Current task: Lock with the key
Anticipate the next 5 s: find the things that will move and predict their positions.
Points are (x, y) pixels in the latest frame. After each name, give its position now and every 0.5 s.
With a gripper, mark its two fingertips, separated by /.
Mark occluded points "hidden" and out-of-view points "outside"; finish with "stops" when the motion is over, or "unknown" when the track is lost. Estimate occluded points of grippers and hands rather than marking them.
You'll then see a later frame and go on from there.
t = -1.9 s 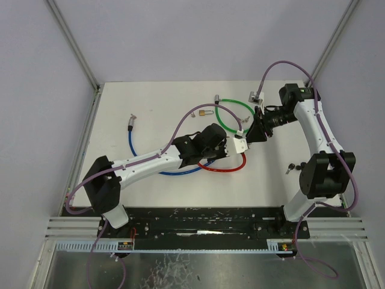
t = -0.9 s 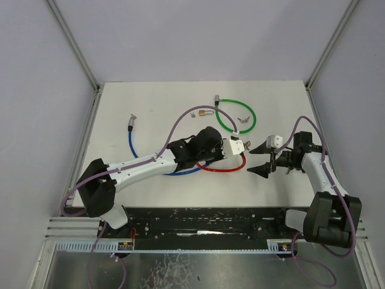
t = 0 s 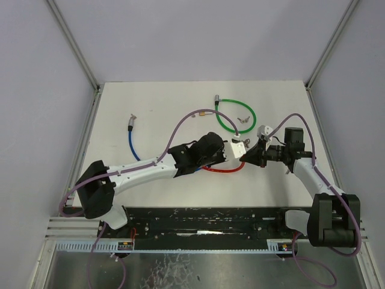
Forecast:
silver keys for red lock: (247, 143) (244, 139) (247, 142) (250, 145) (251, 147) (251, 147) (251, 147) (251, 147) (252, 148) (252, 149) (253, 153)
robot's right gripper: (240, 157)/(240, 157) (239, 152)/(239, 152) (242, 155)/(242, 155) (245, 164)/(245, 161) (250, 168)/(251, 157) (266, 152)/(269, 140) (263, 144)/(265, 141) (254, 145)/(256, 142) (252, 144)/(253, 144) (252, 146)/(252, 146) (254, 153)/(254, 153)

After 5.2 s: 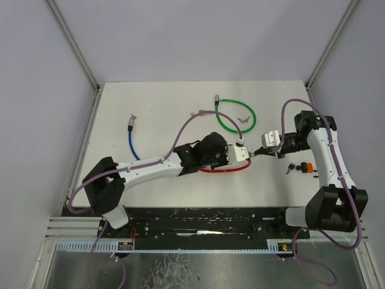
red cable lock: (226, 161) (225, 160) (224, 160) (225, 160) (226, 160) (226, 161) (226, 161) (223, 159) (222, 161) (220, 161) (217, 158)
silver keys for red lock: (253, 155) (252, 149) (251, 147) (252, 148) (254, 149) (256, 150) (255, 148) (250, 144) (245, 148) (244, 148) (243, 143)
robot's left gripper: (224, 156)/(225, 158) (223, 154)/(223, 156) (223, 154)/(224, 156) (223, 154)/(224, 156) (224, 153)/(225, 155) (227, 151)/(228, 153) (226, 159)/(226, 161) (220, 149)/(221, 151) (214, 151)/(215, 153) (214, 150)/(214, 152) (210, 149)/(211, 151)
robot's right gripper: (254, 153)/(254, 153) (256, 151)/(255, 137) (252, 148)/(252, 138) (250, 147)/(250, 143) (253, 144)/(253, 144) (259, 144)/(259, 144) (252, 150)/(252, 150) (250, 141)/(250, 141) (244, 147)/(244, 147) (243, 141)/(243, 141) (242, 143)/(242, 143)

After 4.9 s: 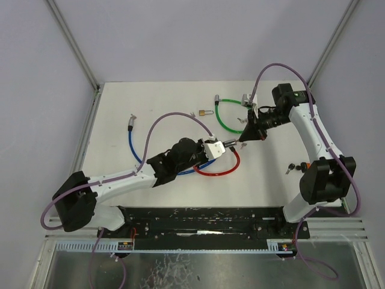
red cable lock: (218, 158) (213, 158) (191, 127) (170, 109) (162, 106) (162, 108) stops
silver keys for red lock: (242, 143) (247, 142) (245, 142) (242, 143) (229, 137) (209, 124) (189, 112) (180, 113) (176, 115) stops
robot's left gripper: (210, 148)/(211, 150) (205, 147)/(206, 149) (179, 119)/(181, 119) (155, 101)/(156, 101) (141, 103)/(145, 100) (128, 107)/(135, 103) (126, 118)/(140, 111) (130, 121)/(144, 116) (131, 129)/(146, 124) (154, 141)/(165, 135) (180, 135)/(196, 136)
robot's right gripper: (240, 139)/(240, 139) (248, 138)/(248, 138) (246, 134)/(246, 134) (243, 140)/(243, 140) (238, 139)/(238, 139) (229, 134)/(229, 134) (189, 108)/(189, 108) (174, 108)/(174, 108) (174, 113)/(179, 109) (212, 125)/(214, 116) (241, 143)/(245, 135)

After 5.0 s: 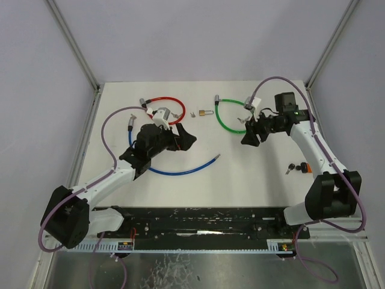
blue cable lock: (164, 155) (164, 155) (164, 155) (164, 155) (164, 155) (164, 155) (177, 149) (189, 143) (198, 141) (202, 144) (209, 138)
robot's left gripper: (179, 136)/(195, 137) (155, 126)/(173, 124) (123, 117)/(140, 112) (123, 121)/(132, 120) (125, 124)/(131, 123) (125, 120)/(130, 119) (149, 95)/(154, 96) (170, 84)/(175, 86) (187, 79)/(192, 83) (190, 79)/(194, 82) (183, 79)/(192, 85)
robot's right gripper: (242, 142)/(246, 134) (244, 140)/(248, 133) (242, 142)/(247, 135) (242, 143)/(246, 136) (242, 143)/(246, 136) (241, 143)/(245, 136) (233, 139)/(235, 133) (189, 118)/(189, 111) (183, 113)/(183, 107) (182, 112)/(181, 109) (188, 103)/(188, 103)

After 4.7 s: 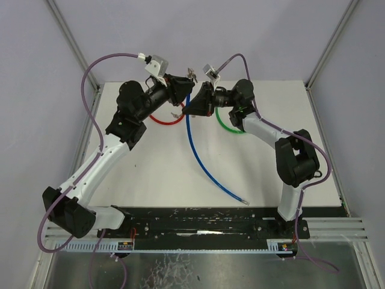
blue cable lock: (205, 146) (212, 131) (213, 134) (214, 136) (212, 135) (196, 116) (202, 117) (202, 108) (202, 109) (203, 109) (203, 104)
robot's left gripper: (189, 79)/(193, 81) (179, 86)/(191, 91) (190, 81)/(197, 83) (198, 83)/(201, 84) (200, 82)/(200, 83) (205, 65)/(205, 66) (205, 60)/(206, 63) (207, 72)/(210, 81) (205, 62)/(207, 70) (213, 67)/(213, 68) (210, 63)/(211, 64)
robot's right gripper: (183, 110)/(183, 110) (193, 96)/(193, 95) (194, 103)/(194, 103) (194, 103)/(195, 102) (194, 108)/(195, 102) (197, 106)/(196, 100) (196, 95)/(196, 95) (200, 92)/(200, 91) (200, 92)/(200, 91) (200, 92)/(200, 91) (205, 99)/(203, 92)

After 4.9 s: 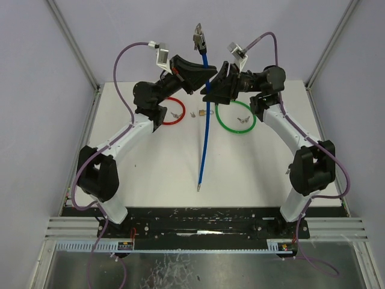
blue cable lock: (204, 104) (200, 104) (197, 103) (195, 103) (195, 104) (196, 105) (197, 103) (199, 100) (205, 107) (211, 114) (214, 117)
robot's left gripper: (212, 64)/(212, 65) (202, 58)/(202, 59) (206, 65)/(206, 66) (209, 65)/(209, 66) (210, 67)/(210, 68) (210, 71)/(210, 71) (209, 72)/(209, 72) (195, 74)/(195, 75) (195, 87)/(196, 88) (199, 101)/(199, 102) (201, 105)/(201, 106)
robot's right gripper: (203, 98)/(201, 92) (219, 121)/(223, 102) (224, 155)/(217, 133) (214, 169)/(200, 154) (196, 181)/(181, 174) (190, 177)/(178, 172) (183, 176)/(181, 175) (185, 163)/(184, 162) (217, 126)/(217, 124) (220, 125)/(220, 124) (222, 122)/(222, 121)

